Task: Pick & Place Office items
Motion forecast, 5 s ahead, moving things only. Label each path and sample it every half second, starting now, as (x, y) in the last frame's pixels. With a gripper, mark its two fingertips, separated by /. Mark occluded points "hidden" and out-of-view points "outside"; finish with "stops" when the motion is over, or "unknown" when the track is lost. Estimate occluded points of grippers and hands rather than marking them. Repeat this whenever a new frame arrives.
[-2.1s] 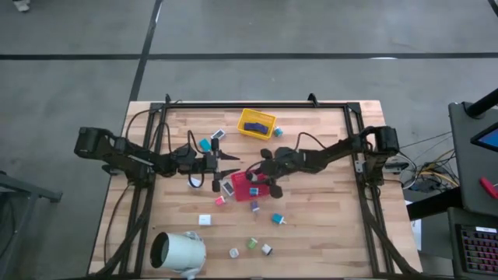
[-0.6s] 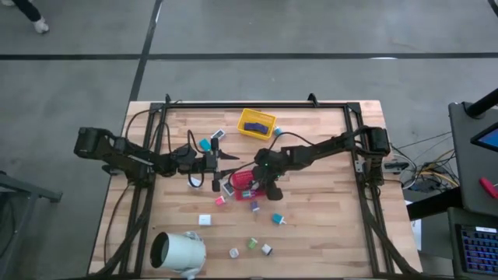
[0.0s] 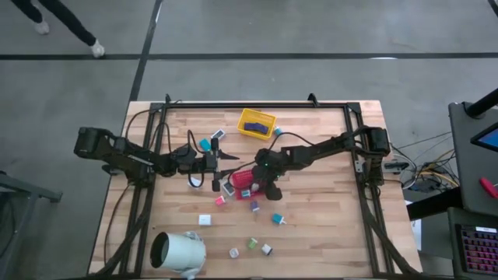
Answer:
robot's left gripper: (240, 160)/(240, 169) (240, 160)/(240, 169) (235, 158)/(236, 168) (232, 157)/(232, 166) (228, 153)/(230, 162) (215, 145)/(218, 154) (196, 148)/(201, 160) (190, 144)/(196, 154) (186, 144)/(192, 154) stops
robot's right gripper: (256, 192)/(254, 182) (255, 192)/(252, 181) (247, 189)/(244, 178) (253, 185)/(249, 174) (276, 181)/(273, 169) (287, 183)/(284, 172) (289, 185)/(286, 174) (290, 188)/(287, 177) stops

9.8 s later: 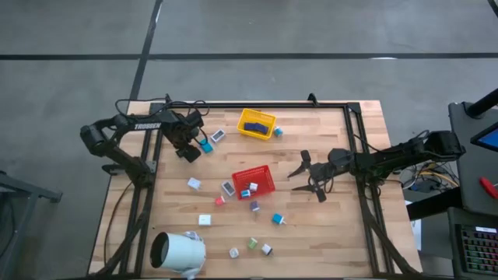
black rectangular ink pad: (182, 152) (182, 152) (182, 152) (181, 141) (191, 136) (210, 130) (226, 126) (236, 123) (246, 120) (253, 118) (256, 117)
robot's left gripper: (181, 147)/(188, 155) (183, 150)/(186, 154) (184, 150)/(187, 154) (190, 143)/(193, 147) (205, 135)/(208, 139) (217, 129)/(220, 134) (226, 122)/(228, 127) (230, 117)/(232, 122) (242, 118)/(244, 124) (261, 118)/(262, 123) (263, 113)/(265, 118)

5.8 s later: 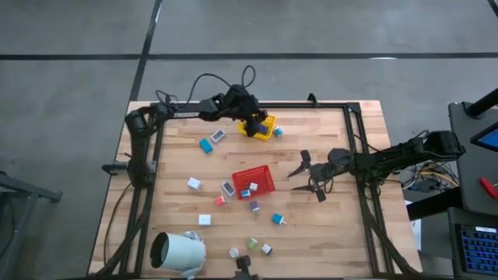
black rectangular ink pad: (261, 117) (254, 123) (250, 124) stops
robot's left gripper: (263, 114)/(264, 119) (261, 118)/(262, 123) (257, 121)/(258, 126) (256, 121)/(258, 126) (256, 118)/(259, 127) (265, 115)/(267, 125) (274, 110)/(276, 121) (255, 115)/(258, 127) (237, 126)/(239, 138) (231, 142)/(232, 154) (230, 145)/(232, 158)

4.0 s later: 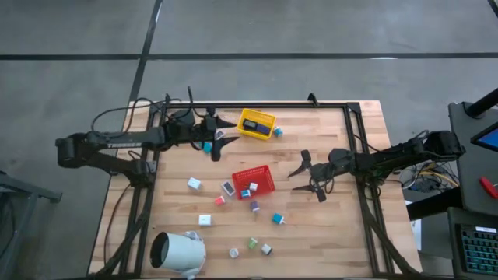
teal and white stamp: (279, 219) (279, 219) (279, 219) (279, 219) (279, 219) (279, 219) hidden hidden hidden (268, 221) (264, 219)
robot's left gripper: (237, 126)/(239, 138) (231, 142)/(232, 154) (230, 145)/(232, 158) (231, 144)/(232, 157) stops
robot's right gripper: (292, 189)/(288, 177) (292, 189)/(288, 178) (291, 194)/(287, 183) (286, 209)/(283, 198) (281, 222)/(280, 210) (277, 228)/(278, 213) (275, 227)/(278, 212) (277, 223)/(278, 213) (277, 222)/(278, 216) (269, 224)/(269, 217) (262, 225)/(261, 218)

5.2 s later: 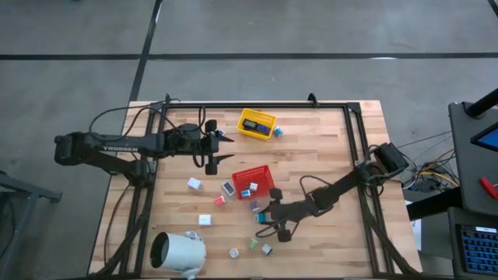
teal and white stamp: (261, 218) (259, 211) (256, 204) (255, 192) (254, 186) (253, 184) (253, 184) (253, 184) (254, 184) (258, 183) (261, 183)
robot's right gripper: (259, 222)/(258, 215) (257, 218)/(255, 210) (255, 209)/(253, 201) (253, 194)/(252, 188) (254, 189)/(253, 183) (252, 189)/(251, 182) (252, 189)/(251, 183) (253, 188)/(252, 182) (253, 189)/(252, 182) (261, 188)/(260, 182) (263, 189)/(263, 183)

